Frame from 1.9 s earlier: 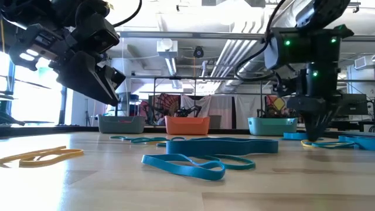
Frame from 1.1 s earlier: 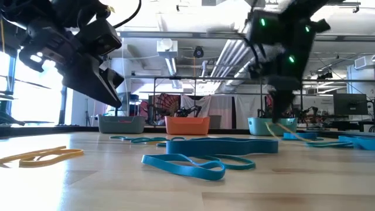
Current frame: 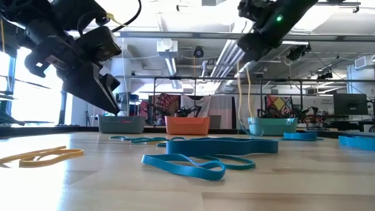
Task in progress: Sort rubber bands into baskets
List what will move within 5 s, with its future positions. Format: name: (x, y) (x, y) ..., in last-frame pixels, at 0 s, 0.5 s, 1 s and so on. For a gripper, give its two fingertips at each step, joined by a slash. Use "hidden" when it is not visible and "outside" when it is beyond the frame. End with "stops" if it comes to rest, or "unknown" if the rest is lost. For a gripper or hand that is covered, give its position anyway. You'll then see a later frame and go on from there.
yellow rubber band: (245, 93) (272, 69) (272, 97) (295, 121) (288, 119) (285, 118) (284, 117) (283, 117) (287, 113) (294, 101) (329, 80)
thin teal rubber band: (250, 128) (272, 113) (270, 131) (281, 142) (281, 142) (281, 142) (281, 142) (281, 142) (281, 142) (277, 142) (257, 140)
robot's left gripper: (117, 112)/(113, 111) (116, 113)/(112, 112) (118, 112)/(115, 112) (125, 109)/(123, 108) (173, 91)/(172, 91) (228, 98)/(228, 98) (249, 115)/(249, 115) (258, 134)/(258, 134) (259, 143)/(259, 144) (247, 145)/(248, 145) (238, 143)/(238, 144)
robot's right gripper: (243, 61)/(243, 61) (268, 35)/(268, 35) (274, 64)/(274, 64) (295, 102)/(295, 102) (284, 96)/(284, 96) (280, 94)/(280, 94) (279, 94)/(279, 94) (278, 93)/(278, 93) (279, 92)/(279, 92) (310, 67)/(310, 67) (351, 46)/(351, 46)

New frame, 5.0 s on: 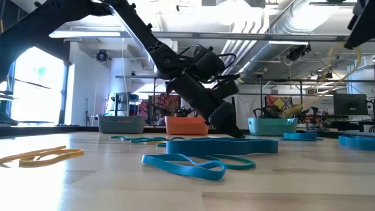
yellow rubber band: (329, 80) (369, 73) (335, 90) (286, 95) (235, 88) (216, 92) (197, 97) (188, 105) (194, 118) hidden hidden
robot's left gripper: (238, 143)/(238, 144) (236, 142)/(236, 142) (234, 115)/(234, 115) (209, 91)/(210, 90) (181, 80)/(180, 78) (173, 79)/(172, 78) (173, 80)/(172, 78) (173, 80)/(172, 78) (173, 80)/(172, 78) (173, 82)/(173, 81) (170, 85)/(169, 83)
robot's right gripper: (351, 46)/(351, 46) (372, 39)/(372, 39) (331, 51)/(331, 51) (275, 55)/(275, 55) (233, 51)/(233, 51) (204, 74)/(204, 74) (188, 85)/(188, 85) (189, 86)/(189, 86) (192, 108)/(192, 108) (194, 112)/(196, 111) (190, 106)/(190, 105)

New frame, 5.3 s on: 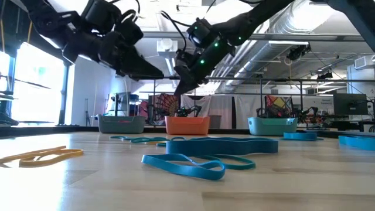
yellow rubber band: (40, 156) (40, 156) (40, 156) (40, 156) (42, 155) (58, 145) (104, 122) (142, 99) (150, 74) (160, 76) (171, 84)
robot's left gripper: (164, 77)/(163, 75) (150, 83)/(147, 81) (110, 108)/(102, 106) (77, 135)/(53, 134) (74, 149)/(53, 147) (83, 132)/(83, 132) (125, 83)/(125, 83) (153, 62)/(153, 62) (162, 39)/(162, 39) (164, 35)/(164, 34) (160, 51)/(160, 47)
robot's right gripper: (175, 95)/(175, 95) (180, 101)/(180, 101) (192, 99)/(192, 99) (194, 101)/(194, 101) (194, 101)/(194, 101) (193, 102)/(193, 102) (178, 95)/(178, 95) (163, 81)/(165, 87) (154, 53)/(155, 62) (154, 56)/(154, 56) (164, 70)/(164, 70)

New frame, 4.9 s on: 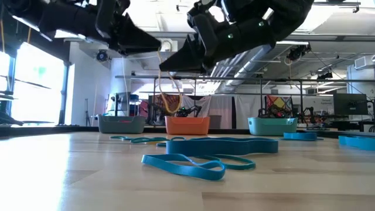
yellow rubber band: (169, 84) (184, 88) (192, 92) (194, 102) (192, 115) hidden hidden hidden hidden hidden hidden
robot's left gripper: (162, 48)/(162, 45) (147, 64)/(146, 59) (146, 64)/(146, 59) (146, 66)/(147, 61) (146, 66)/(147, 62) (146, 68)/(147, 63) (146, 70)/(147, 66) (145, 74)/(145, 70) stops
robot's right gripper: (161, 68)/(161, 68) (176, 79)/(176, 79) (188, 80)/(188, 80) (185, 95)/(185, 95) (185, 112)/(185, 112) (186, 120)/(188, 118) (179, 109)/(180, 108) (177, 124)/(177, 124) (212, 120)/(212, 120) (209, 134)/(210, 136) (210, 144)/(210, 145)

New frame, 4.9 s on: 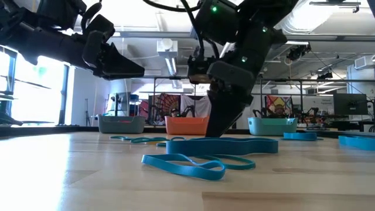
yellow rubber band: (179, 142) (183, 137) (185, 118) (182, 100) (182, 81) (183, 80) (182, 82) (192, 94) (201, 107) (195, 113) (194, 118)
thin teal rubber band: (171, 141) (169, 140) (156, 140) stops
robot's left gripper: (145, 75)/(145, 72) (144, 77)/(145, 74) (143, 79)/(144, 77) stops
robot's right gripper: (207, 143)/(209, 144) (206, 133)/(206, 133) (194, 93)/(194, 93) (190, 66)/(190, 66) (184, 46)/(184, 46) (185, 56)/(185, 56) (186, 62)/(186, 62) (191, 69)/(191, 69) (198, 93)/(198, 93) (193, 101)/(193, 101) (191, 108)/(194, 107)

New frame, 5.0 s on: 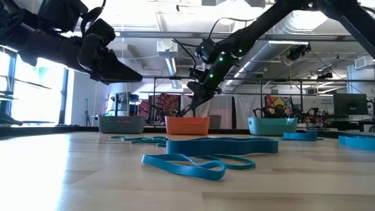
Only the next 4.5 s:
thin teal rubber band: (129, 138) (129, 138) (129, 138) (129, 138) (129, 138) (140, 120) (158, 89) (176, 58) (180, 45) (174, 43)
robot's left gripper: (143, 79)/(143, 79) (145, 76)/(145, 75) (141, 83)/(141, 83) (140, 120)/(138, 120) (138, 137)/(136, 140) (137, 142)/(137, 142) (157, 103)/(157, 103) (178, 56)/(178, 56) (182, 37)/(182, 37) (183, 31)/(183, 31)
robot's right gripper: (191, 108)/(194, 107) (184, 97)/(184, 97) (179, 94)/(179, 94) (214, 76)/(214, 76) (223, 80)/(223, 80) (223, 83)/(223, 83) (219, 80)/(221, 81) (194, 59)/(197, 64) (178, 40)/(181, 47) (169, 37)/(171, 40)

